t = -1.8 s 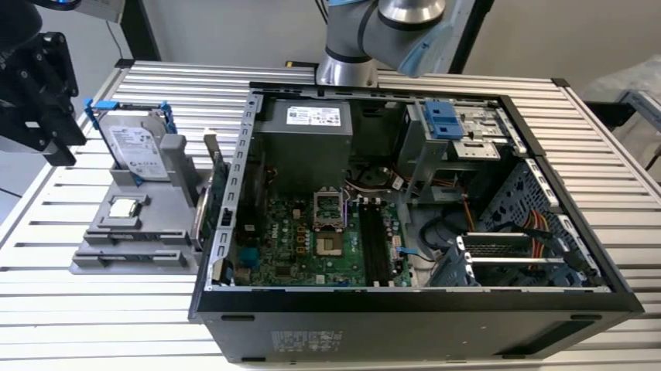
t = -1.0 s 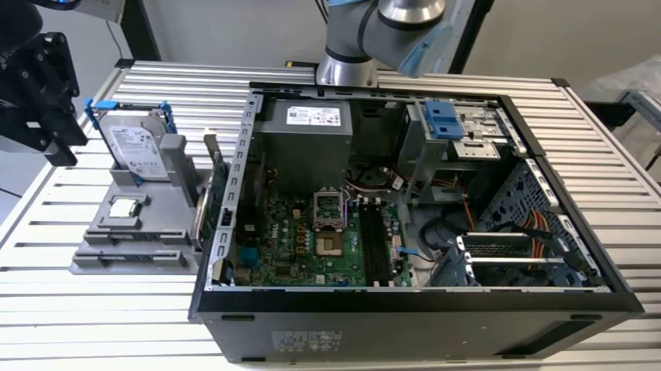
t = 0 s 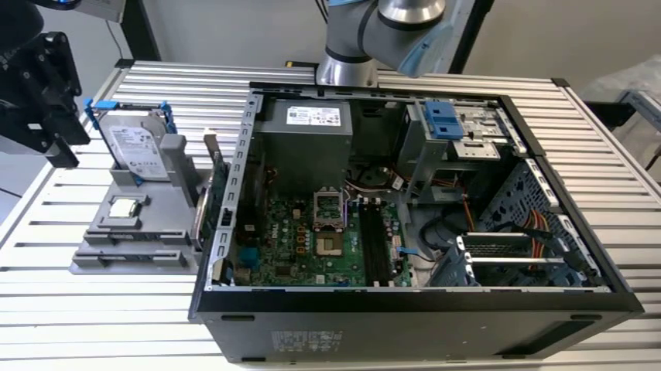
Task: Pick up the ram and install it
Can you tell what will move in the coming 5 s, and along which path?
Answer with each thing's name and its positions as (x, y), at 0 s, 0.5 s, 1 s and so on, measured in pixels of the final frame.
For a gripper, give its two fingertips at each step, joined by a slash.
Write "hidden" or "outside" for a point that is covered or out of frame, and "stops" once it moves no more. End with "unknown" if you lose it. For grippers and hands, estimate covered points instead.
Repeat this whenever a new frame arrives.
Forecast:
gripper: (73, 153)/(73, 153) (81, 116)/(50, 176) (82, 116)/(50, 177) (83, 118)/(51, 178) (84, 119)/(53, 180) (84, 120)/(53, 181) (85, 122)/(55, 182) stops

